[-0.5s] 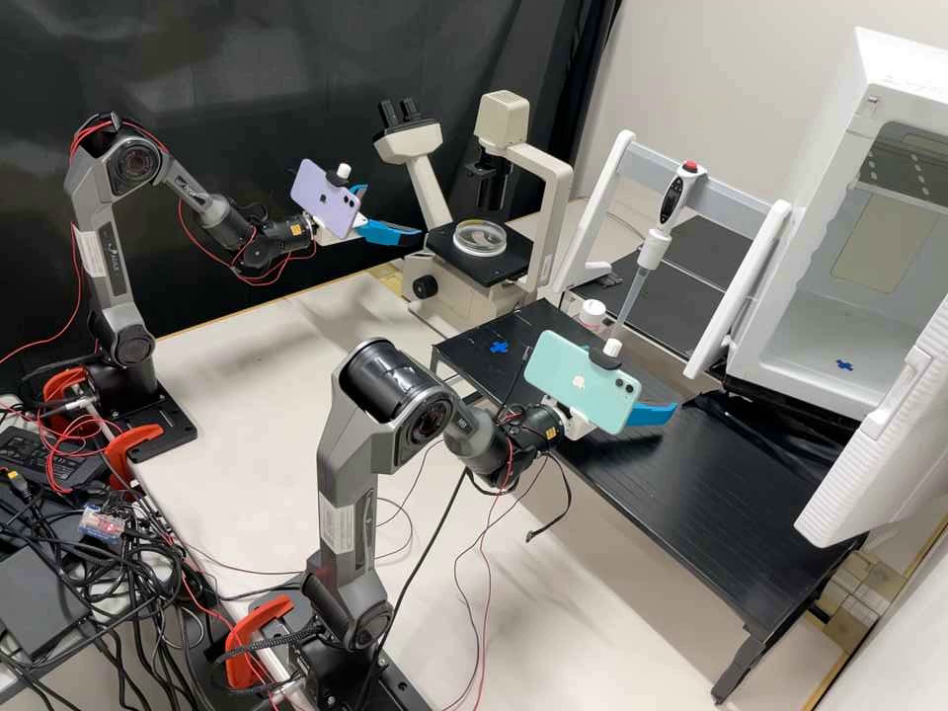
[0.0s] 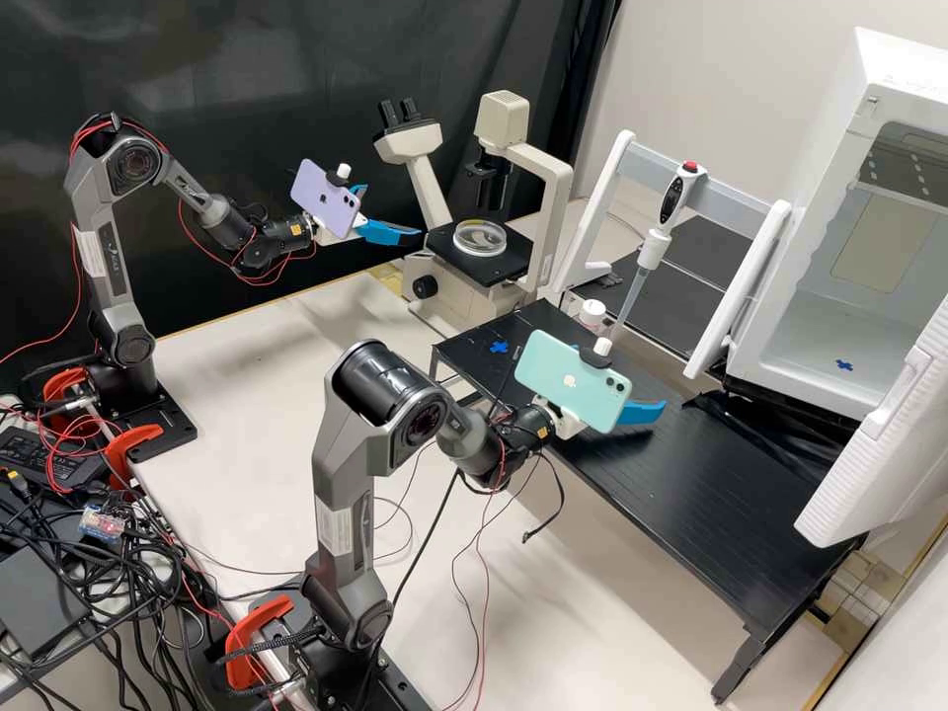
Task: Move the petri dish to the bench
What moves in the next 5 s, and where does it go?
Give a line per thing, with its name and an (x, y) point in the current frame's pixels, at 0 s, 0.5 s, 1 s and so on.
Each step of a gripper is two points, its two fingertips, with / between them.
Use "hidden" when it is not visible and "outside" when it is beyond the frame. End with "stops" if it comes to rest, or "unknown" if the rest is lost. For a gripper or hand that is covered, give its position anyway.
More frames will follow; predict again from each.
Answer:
robot's right gripper: (664, 407)/(587, 354) (588, 334)/(503, 299) (515, 250)/(425, 234) (490, 235)/(406, 227) (514, 230)/(437, 213) (519, 247)/(446, 230) (509, 256)/(464, 242) (501, 263)/(455, 249) stops

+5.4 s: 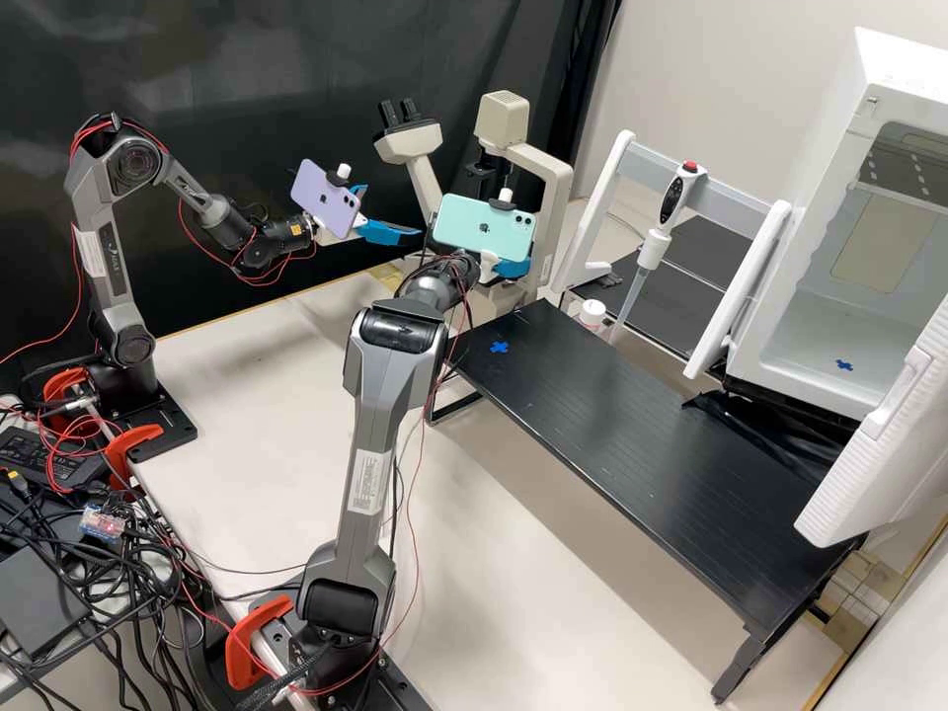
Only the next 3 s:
clear petri dish: (504, 244) (504, 251) (504, 276) (502, 316) (507, 337) stops
robot's right gripper: (527, 257)/(479, 241) (526, 261)/(477, 244) (533, 276)/(481, 259) (528, 328)/(477, 309) (546, 352)/(487, 326) (554, 355)/(478, 322) (557, 340)/(477, 301)

